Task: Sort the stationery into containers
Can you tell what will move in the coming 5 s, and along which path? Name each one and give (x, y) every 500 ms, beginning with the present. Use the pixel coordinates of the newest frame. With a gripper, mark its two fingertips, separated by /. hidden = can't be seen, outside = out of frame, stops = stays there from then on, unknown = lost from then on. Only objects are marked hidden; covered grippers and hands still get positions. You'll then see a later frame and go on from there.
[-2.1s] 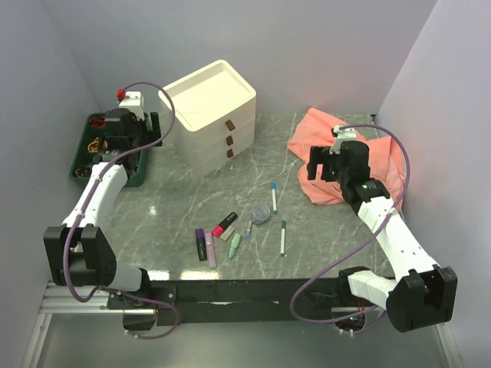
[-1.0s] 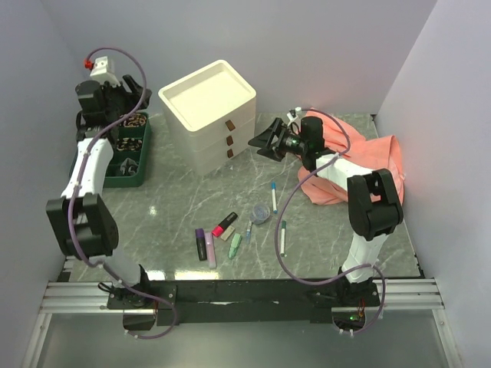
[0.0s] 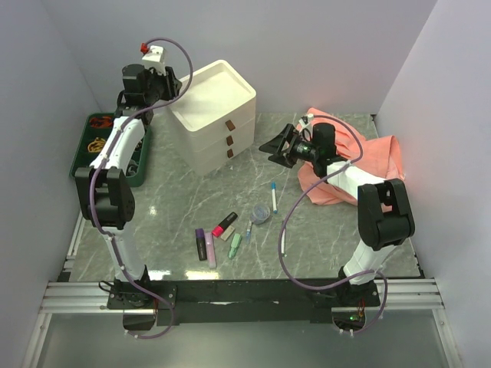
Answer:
cream three-drawer cabinet: (209, 116) (209, 116) (209, 116) (211, 115) (212, 115) (213, 115) (213, 115) (216, 115) stops
cream bottom drawer: (217, 143) (217, 143) (217, 143) (218, 142) (220, 142) (221, 142) (221, 142) (225, 141) (229, 140) stops
cream middle drawer: (216, 127) (216, 127) (216, 127) (217, 127) (218, 127) (219, 127) (219, 127) (223, 126) (229, 125) stops
robot's left gripper: (172, 82)/(182, 84) (163, 82)/(173, 85) (148, 83)/(148, 83) (162, 96)/(162, 96) (172, 116)/(173, 116) (156, 105)/(156, 105) (145, 95)/(145, 95) (174, 111)/(174, 111) (179, 122)/(180, 123) (149, 136)/(162, 136) (150, 142)/(162, 142)
robot's right gripper: (260, 148)/(269, 157) (263, 150)/(272, 160) (264, 153)/(272, 163) (262, 154)/(270, 163) (254, 154)/(257, 161) (245, 152)/(248, 160) (240, 154)/(243, 160) (238, 140)/(242, 147) (247, 133)/(252, 140) (253, 143)/(256, 150) (251, 143)/(253, 149)

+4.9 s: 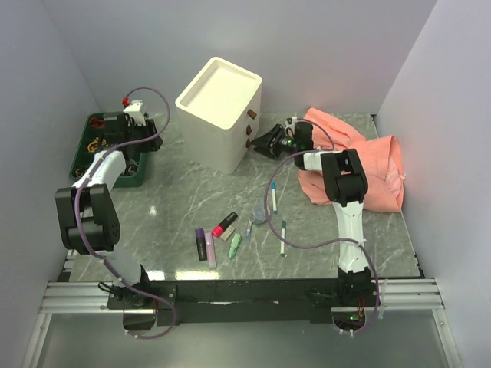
cream bottom drawer: (229, 140) (229, 140) (229, 140) (229, 140) (247, 146) (258, 149) stops
robot's left gripper: (150, 141)/(162, 141) (149, 143)/(162, 144) (149, 145)/(162, 146) (150, 147)/(162, 149) (148, 145)/(161, 147) (147, 146)/(161, 149) (141, 148)/(163, 152) (147, 176)/(168, 182) (140, 175)/(161, 178) (131, 175)/(154, 176) (131, 179)/(153, 180)
robot's right gripper: (252, 142)/(254, 149) (247, 139)/(249, 144) (248, 140)/(250, 147) (248, 141)/(248, 141) (268, 146)/(268, 146) (280, 152)/(280, 152) (286, 146)/(291, 150) (256, 187)/(259, 177) (233, 224)/(228, 216) (232, 237)/(226, 229) (230, 238)/(224, 231)

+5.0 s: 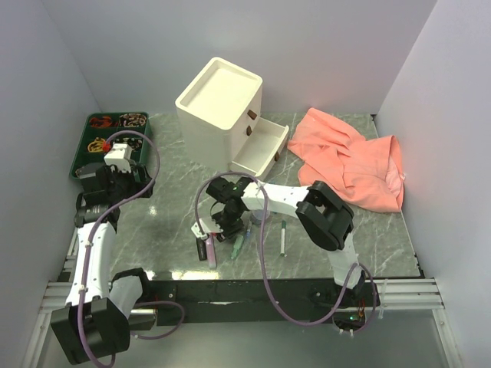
light green correction tape: (237, 246) (237, 246) (237, 246) (237, 246) (237, 246) (237, 246) (237, 246) hidden hidden (242, 156) (247, 152)
robot's left gripper: (131, 180)/(153, 180) (132, 179)/(154, 180) (131, 168)/(153, 169) (130, 164)/(152, 164) (127, 161)/(150, 162) (130, 167)/(152, 167) (130, 170)/(153, 169) (130, 172)/(153, 171) (132, 174)/(154, 173) (127, 159)/(150, 158) (125, 148)/(148, 147)
robot's right gripper: (230, 238)/(224, 231) (234, 230)/(231, 226) (249, 165)/(249, 160) (250, 167)/(251, 152) (239, 200)/(234, 186) (242, 245)/(232, 235) (239, 249)/(229, 241) (240, 252)/(230, 244) (235, 246)/(233, 245) (231, 170)/(231, 167) (247, 158)/(248, 155)

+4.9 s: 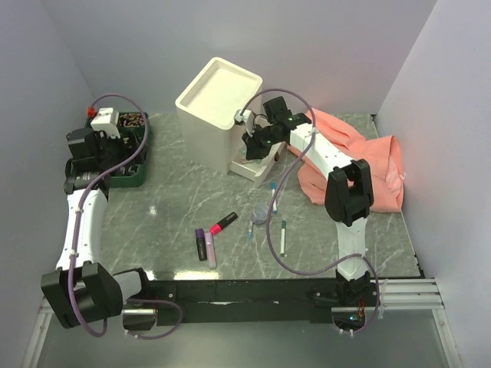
cream bottom drawer: (259, 149) (259, 149) (259, 149) (259, 149) (259, 149) (259, 149) (259, 149) (258, 149) (251, 147) (236, 142) (231, 141)
light green correction tape: (246, 152) (254, 156) (260, 160) (261, 160) (261, 160) (261, 160) (261, 160) (260, 160) (254, 156) hidden hidden
robot's left gripper: (125, 147)/(148, 147) (124, 142)/(146, 141) (128, 129)/(147, 127) (129, 124)/(145, 118) (124, 130)/(150, 129) (134, 141)/(160, 143) (142, 118)/(164, 119) (153, 111)/(175, 112) (157, 114)/(178, 117) (160, 116)/(180, 118) (162, 121)/(181, 122)
robot's right gripper: (248, 158)/(248, 156) (250, 156)/(253, 150) (270, 165)/(276, 160) (293, 145)/(300, 148) (319, 143)/(330, 140) (312, 159)/(324, 159) (302, 150)/(302, 150) (290, 139)/(290, 139) (272, 142)/(272, 142) (252, 143)/(253, 144) (249, 141)/(251, 142)

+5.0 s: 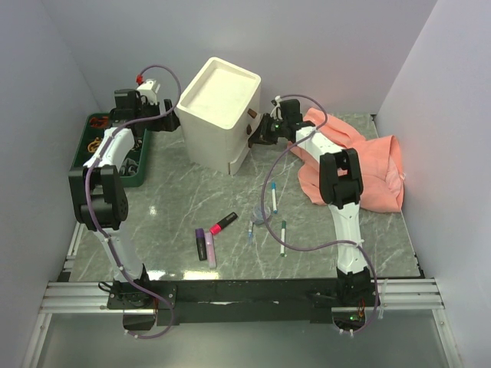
cream middle drawer: (229, 125) (229, 125) (229, 125) (229, 125) (229, 125) (229, 125) (229, 125) (240, 129) (252, 132) (259, 135) (259, 135)
robot's left gripper: (162, 121)/(181, 123) (161, 123)/(181, 124) (153, 125)/(173, 127) (147, 126)/(169, 129) (145, 128)/(167, 132) (144, 126)/(167, 130) (145, 126)/(167, 131) (143, 119)/(165, 123) (142, 116)/(164, 120) (142, 114)/(164, 118) (137, 114)/(161, 118)
robot's right gripper: (248, 141)/(250, 142) (250, 144)/(253, 146) (266, 126)/(268, 130) (256, 129)/(257, 132) (251, 127)/(252, 132) (248, 131)/(249, 135) (252, 136)/(252, 136) (276, 132)/(276, 132) (289, 135)/(289, 135) (289, 136)/(291, 139) (292, 149)/(298, 152)

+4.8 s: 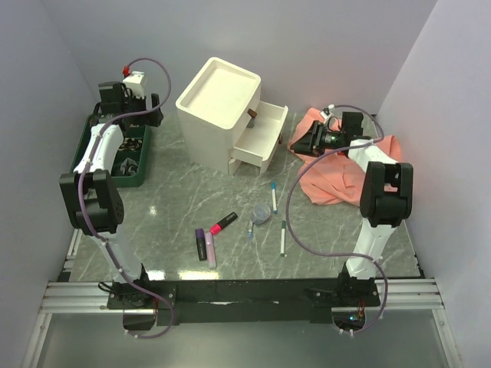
clear round paper clip tub: (261, 213) (261, 213) (261, 213) (261, 213) (261, 213) (264, 184) (265, 146) (263, 138) (262, 140) (262, 140) (259, 137)
robot's left gripper: (140, 113)/(163, 116) (133, 123)/(158, 127) (130, 134)/(155, 136) (126, 137)/(151, 139) (126, 137)/(151, 138) (128, 135)/(153, 135) (128, 122)/(152, 121) (131, 124)/(154, 124) (134, 110)/(156, 109) (151, 110)/(168, 108) (166, 112)/(181, 111)
robot's right gripper: (291, 147)/(295, 151) (273, 181)/(282, 168) (266, 211)/(262, 188) (267, 222)/(257, 200) (263, 220)/(258, 207) (262, 194)/(258, 177) (264, 136)/(267, 119) (259, 141)/(265, 122) (271, 117)/(271, 117) (289, 128)/(289, 128) (281, 133)/(281, 133)

